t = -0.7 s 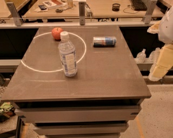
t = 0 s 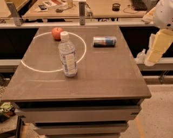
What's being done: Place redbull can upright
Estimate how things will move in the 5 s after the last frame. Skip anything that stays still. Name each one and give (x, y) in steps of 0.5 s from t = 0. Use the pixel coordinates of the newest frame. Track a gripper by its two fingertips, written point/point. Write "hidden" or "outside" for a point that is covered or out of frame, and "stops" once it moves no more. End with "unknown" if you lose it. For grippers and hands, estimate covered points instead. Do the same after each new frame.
robot gripper with yellow fingers: (148, 64)/(143, 19) (140, 53)/(135, 12) (132, 41)/(127, 5) (124, 39)/(119, 8) (120, 39)/(117, 11) (117, 40)/(115, 13) (113, 43)/(111, 17) (110, 46)/(107, 21) (107, 48)/(104, 25) (105, 49)/(102, 28) (104, 50)/(101, 32)

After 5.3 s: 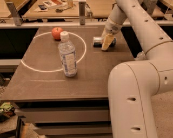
Red Bull can: (105, 42) (105, 42) (105, 41) (105, 33) (104, 25) (105, 26) (106, 30) (105, 31) (105, 32) (105, 35) (106, 37)
robot gripper with yellow fingers: (104, 49)/(102, 37) (104, 48)/(103, 40) (105, 46)/(104, 39) (104, 38)/(103, 30) (103, 30)/(103, 22) (103, 31)/(104, 24) (103, 34)/(105, 27) (102, 36)/(104, 29) (102, 37)/(104, 30) (103, 40)/(105, 33) (103, 41)/(105, 34)

